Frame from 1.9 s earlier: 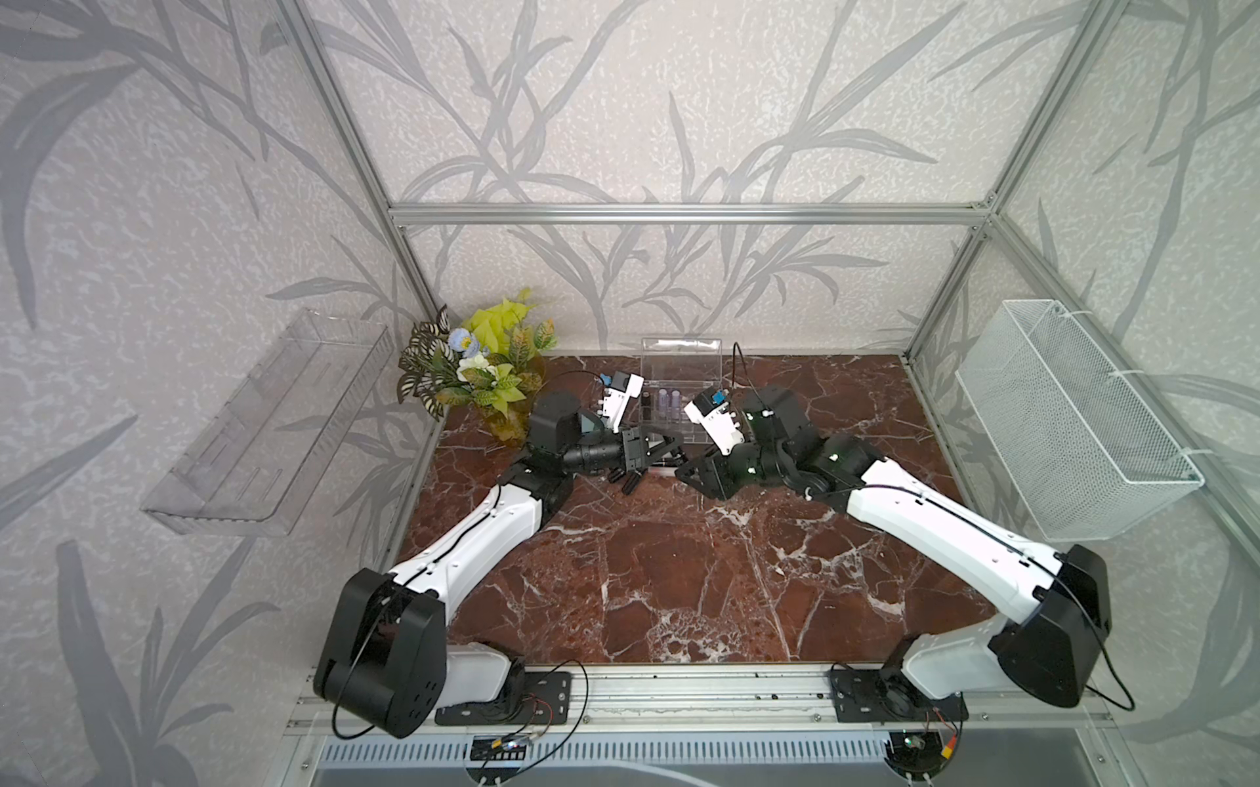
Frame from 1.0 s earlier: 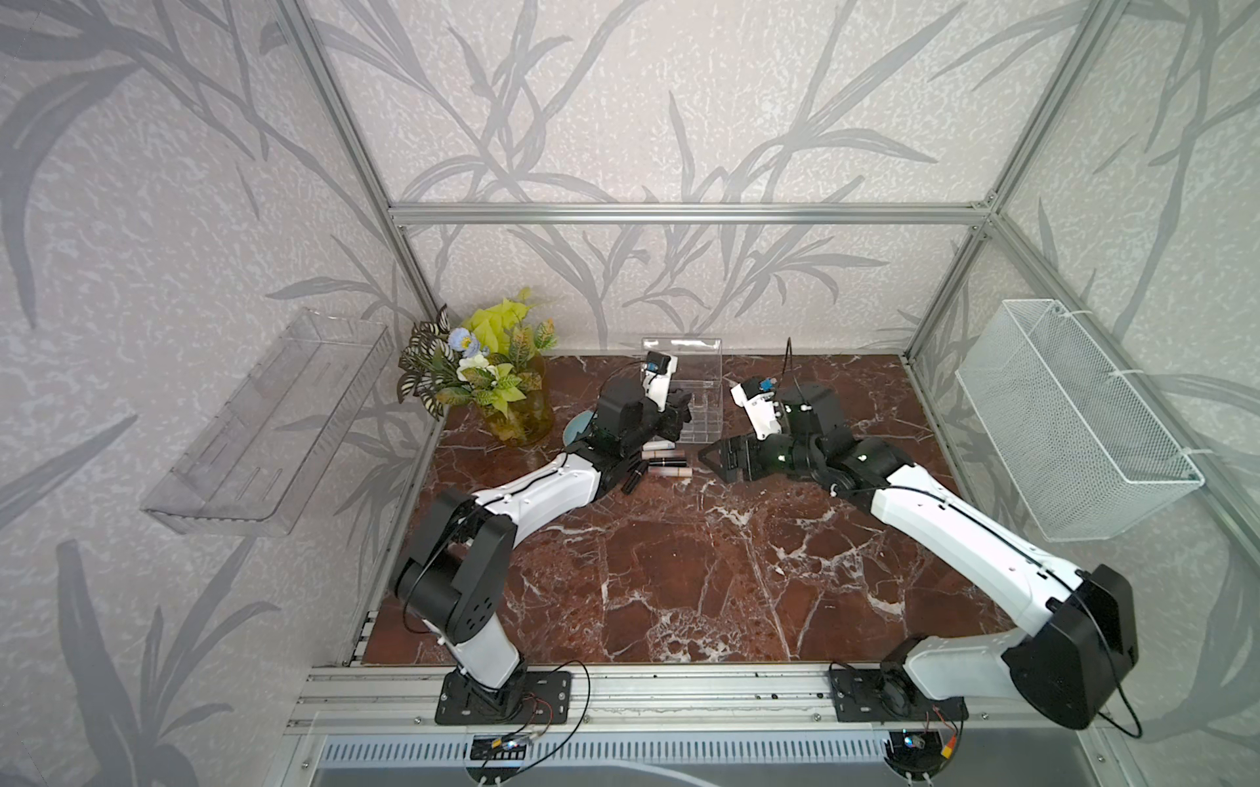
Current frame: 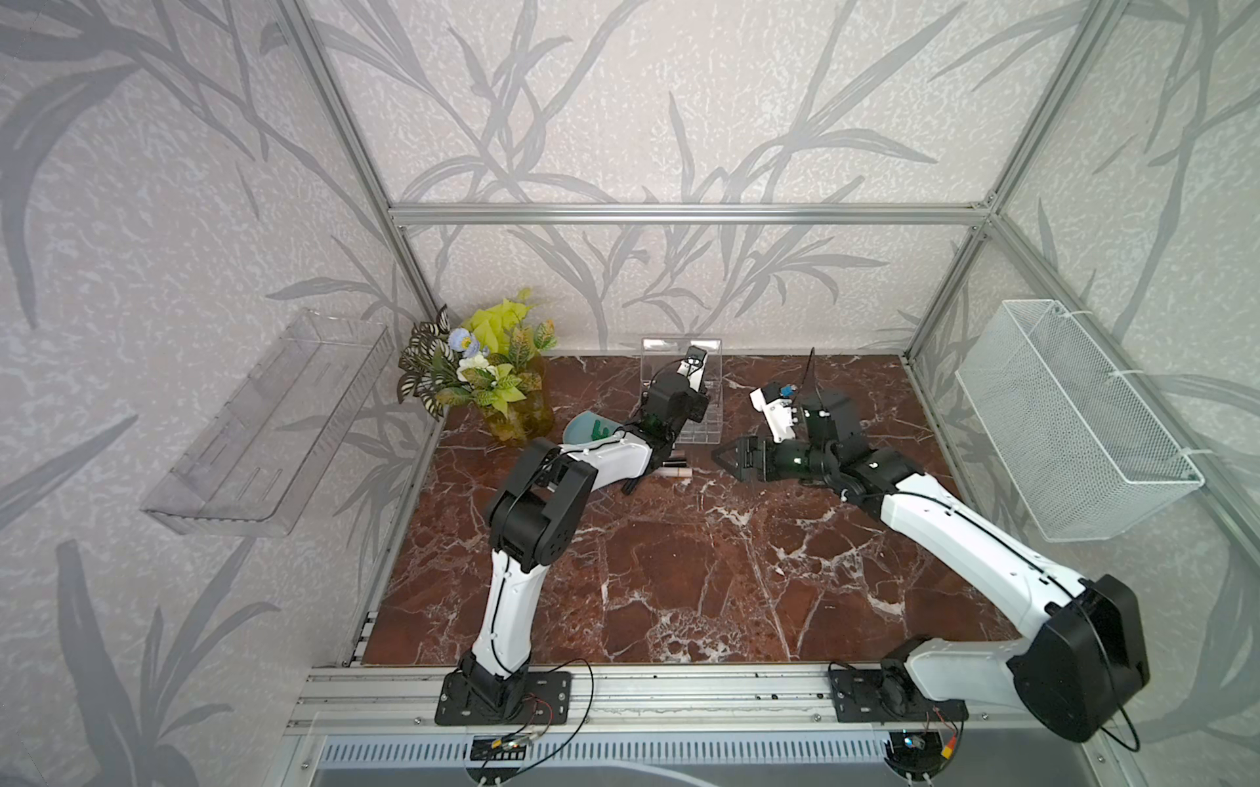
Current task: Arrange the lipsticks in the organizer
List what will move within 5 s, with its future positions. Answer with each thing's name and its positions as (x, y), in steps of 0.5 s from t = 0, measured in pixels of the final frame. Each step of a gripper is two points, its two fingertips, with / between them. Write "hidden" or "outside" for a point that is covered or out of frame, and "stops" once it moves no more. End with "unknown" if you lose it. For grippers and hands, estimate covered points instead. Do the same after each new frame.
robot's left gripper: (693, 373)/(702, 377) (690, 376)/(698, 379) (689, 376)/(698, 379) (687, 376)/(697, 380) (664, 390)/(692, 398) (595, 409)/(626, 407) (566, 425)/(596, 420) stops
robot's right gripper: (713, 455)/(741, 453) (713, 456)/(741, 454) (715, 455)/(743, 453) (716, 460)/(743, 457) (717, 471)/(747, 465) (693, 478)/(724, 464) (672, 487)/(699, 469) (663, 481)/(690, 460) (661, 484)/(685, 465) (664, 489)/(678, 476) (668, 494)/(679, 484)

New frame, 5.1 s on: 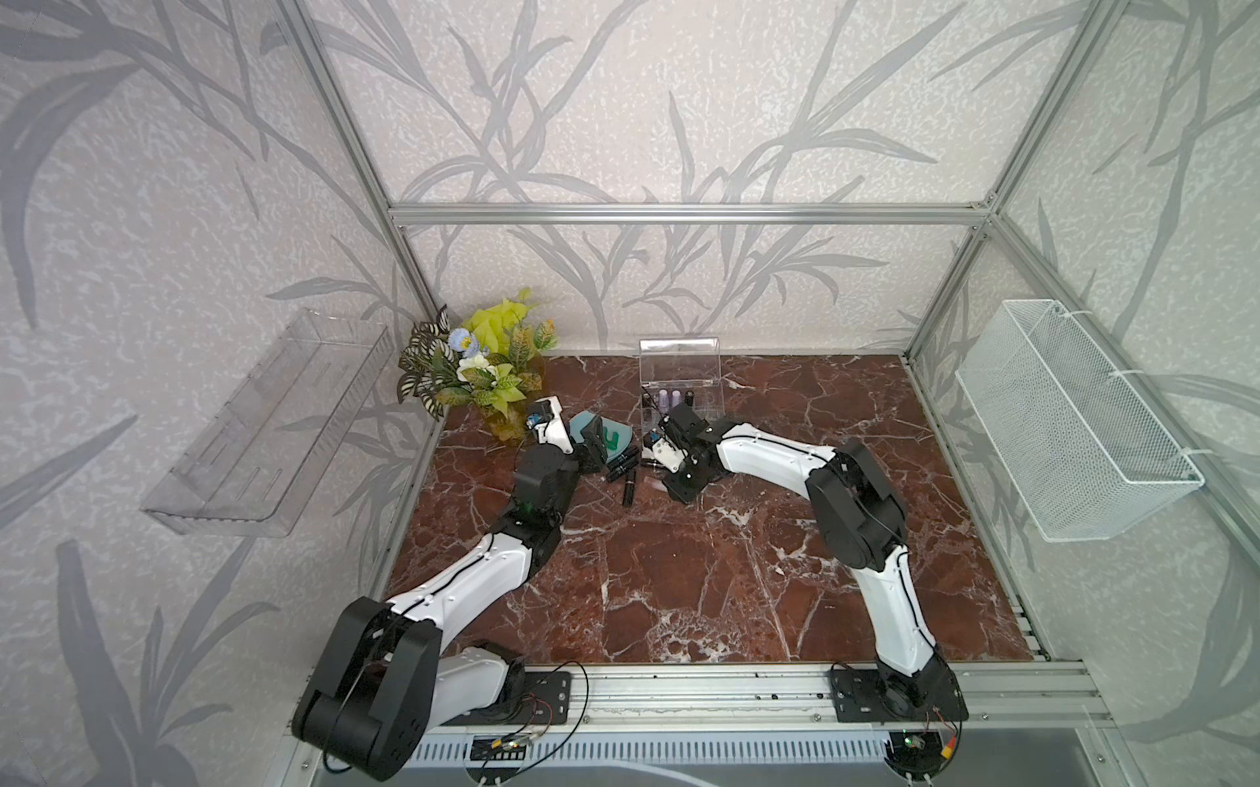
pink lipstick: hidden hidden hidden (701, 462) (702, 462) (703, 462) (703, 462) (704, 464) (705, 464) (699, 450) (673, 415)
robot's left gripper: (568, 424)/(598, 418) (573, 425)/(606, 420) (640, 412)/(666, 420) (677, 425)/(687, 436) (693, 438)/(699, 445) (695, 439)/(699, 444) (698, 440)/(700, 443) (703, 442)/(704, 445) (705, 444)/(707, 447) (703, 432)/(707, 434) (663, 396)/(671, 398)
robot's right gripper: (671, 496)/(680, 487) (690, 513)/(696, 508) (711, 488)/(717, 485) (703, 480)/(708, 478) (703, 475)/(708, 472) (703, 476)/(708, 473) (701, 478)/(706, 475) (702, 480)/(707, 478) (702, 480)/(707, 477) (697, 482)/(718, 470) (708, 468)/(734, 456)

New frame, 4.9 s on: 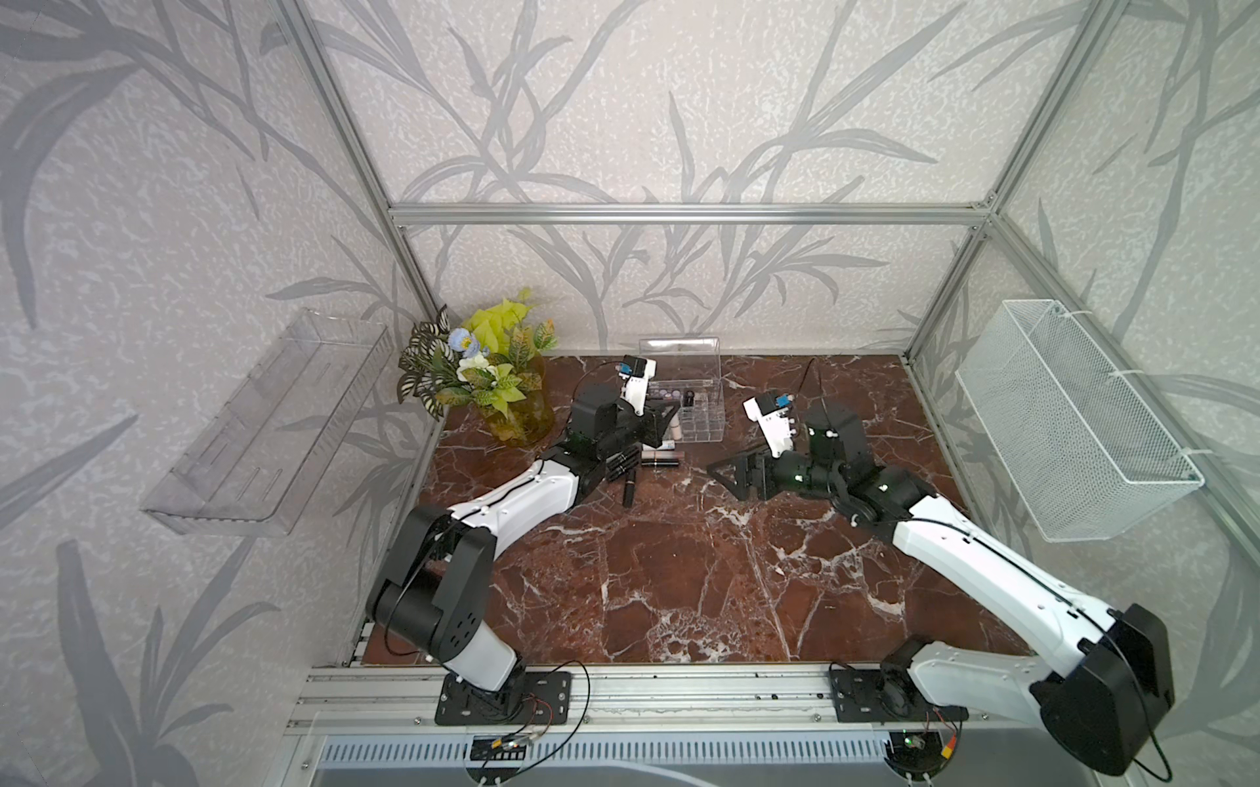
pink lipstick: (673, 415) hidden hidden hidden hidden hidden (648, 403) stops
robot's left gripper: (670, 401)/(677, 404) (655, 392)/(663, 394) (649, 382)/(657, 383) (646, 382)/(655, 383) (648, 388)/(656, 389) (644, 384)/(665, 388) (597, 386)/(626, 385) (530, 425)/(557, 414) (520, 428)/(544, 415) stops
robot's right gripper: (708, 469)/(734, 457) (708, 465)/(734, 454) (710, 464)/(736, 454) (710, 464)/(735, 454) (709, 464)/(734, 455) (710, 465)/(735, 455) (678, 481)/(708, 468) (633, 498)/(666, 483) (617, 489)/(648, 477) (618, 493)/(643, 482) (622, 496)/(642, 487)

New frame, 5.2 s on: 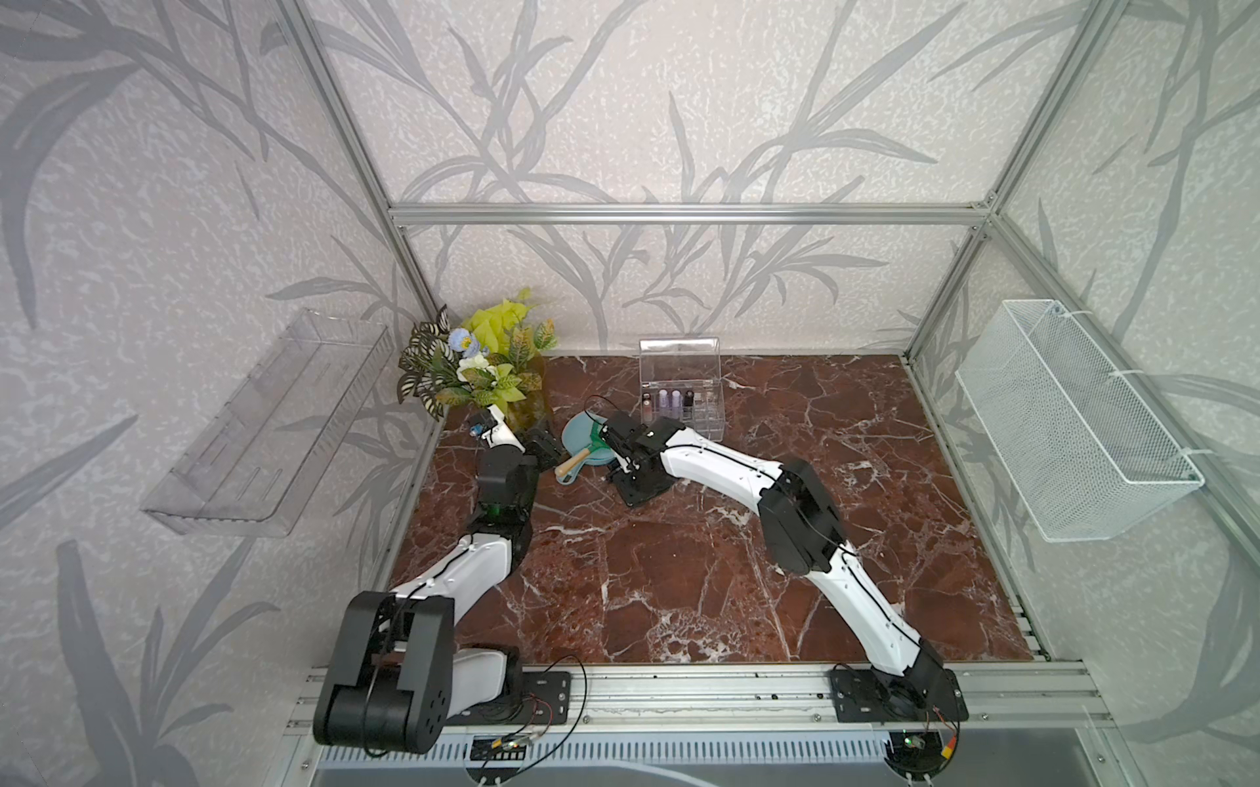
robot's left gripper: (522, 431)/(546, 418) (544, 418)/(568, 408) (563, 408)/(586, 402) (585, 425)/(605, 422) (624, 468)/(647, 466) (626, 482)/(649, 481) (634, 491)/(655, 490) (634, 495)/(654, 495) (638, 495)/(650, 495) (638, 494)/(647, 494) (636, 475)/(646, 475)
robot's right gripper: (627, 498)/(642, 491) (657, 507)/(665, 503) (640, 484)/(661, 476) (677, 476)/(700, 469) (719, 470)/(744, 465) (734, 475)/(759, 470) (738, 475)/(762, 471) (739, 478)/(763, 474) (742, 483)/(766, 479) stops

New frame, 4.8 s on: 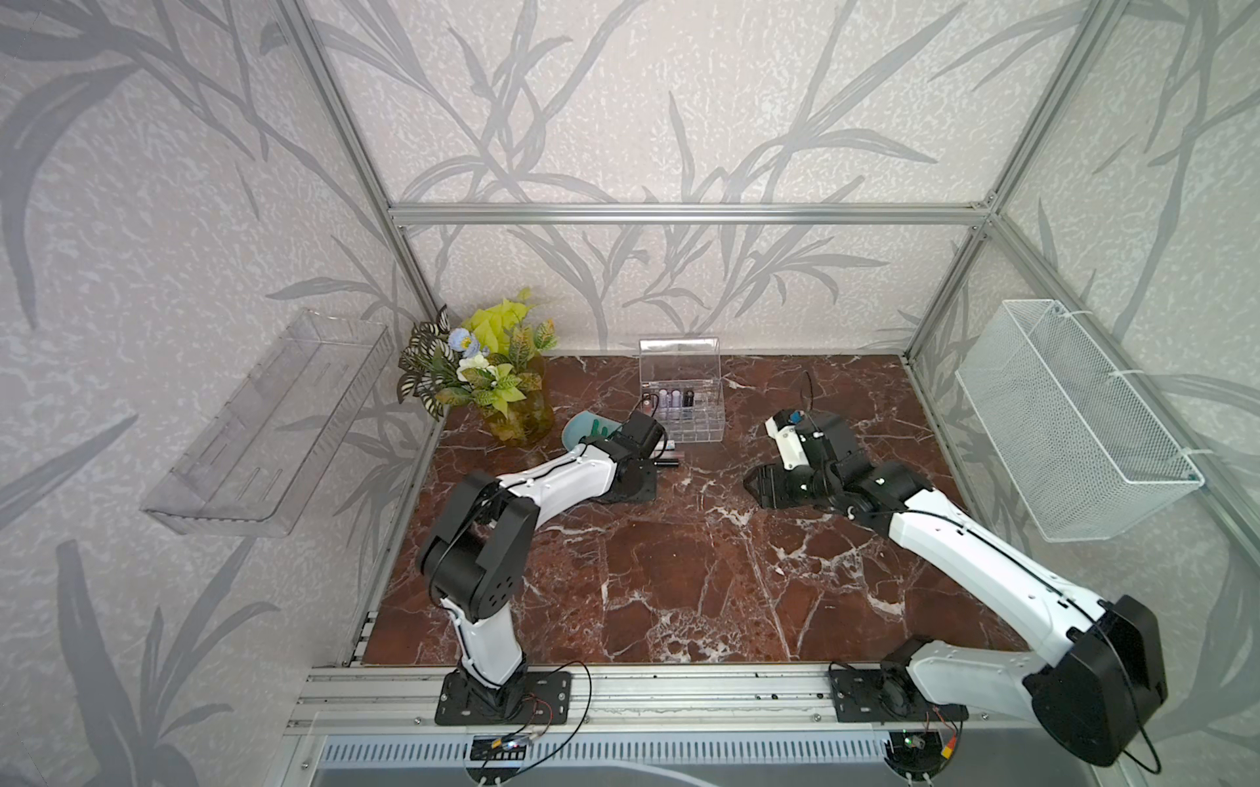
black lipstick with metal band: hidden (683, 462) (711, 461) (718, 467) (718, 477) (717, 478) (720, 423) (710, 390) (704, 388) (700, 391) (701, 399)
robot's left gripper: (631, 491)/(640, 492) (673, 477)/(681, 477) (710, 477)/(714, 480) (715, 481)/(718, 484) (717, 484)/(720, 487) (697, 440)/(727, 452) (636, 422)/(678, 427) (596, 428)/(639, 427) stops
robot's right gripper: (745, 483)/(769, 480) (746, 469)/(769, 468) (732, 459)/(739, 459) (720, 462)/(724, 461) (720, 456)/(723, 455) (722, 451)/(725, 450) (720, 403)/(727, 403) (707, 367)/(715, 367) (700, 366)/(708, 365) (698, 368)/(706, 367) (699, 377)/(707, 376)

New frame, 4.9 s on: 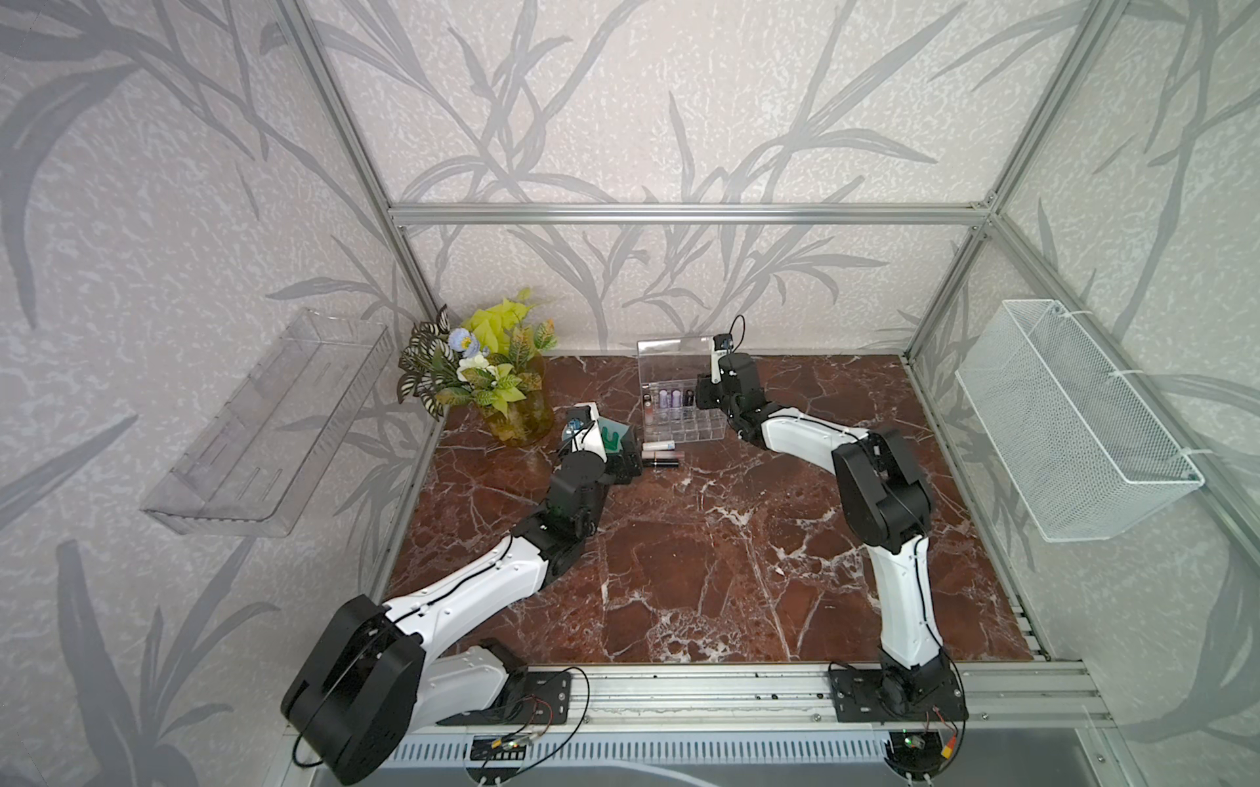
black lipstick: hidden hidden (622, 470) hidden hidden hidden hidden hidden hidden (644, 453) (671, 451)
robot's left gripper: (589, 430)/(633, 428) (592, 432)/(635, 431) (600, 430)/(637, 428) (604, 444)/(638, 442) (601, 478)/(634, 480) (606, 473)/(638, 476) (616, 476)/(642, 480) (622, 479)/(645, 483) (629, 481)/(637, 482) (627, 475)/(635, 476) (673, 461)/(679, 463)
robot's right gripper: (699, 374)/(707, 373) (694, 386)/(714, 384) (690, 384)/(717, 377) (682, 453)/(706, 443) (685, 448)/(709, 439) (686, 451)/(709, 442) (686, 453)/(710, 444) (687, 455)/(711, 446) (690, 456)/(713, 446) (694, 448)/(719, 440) (692, 434)/(706, 434)

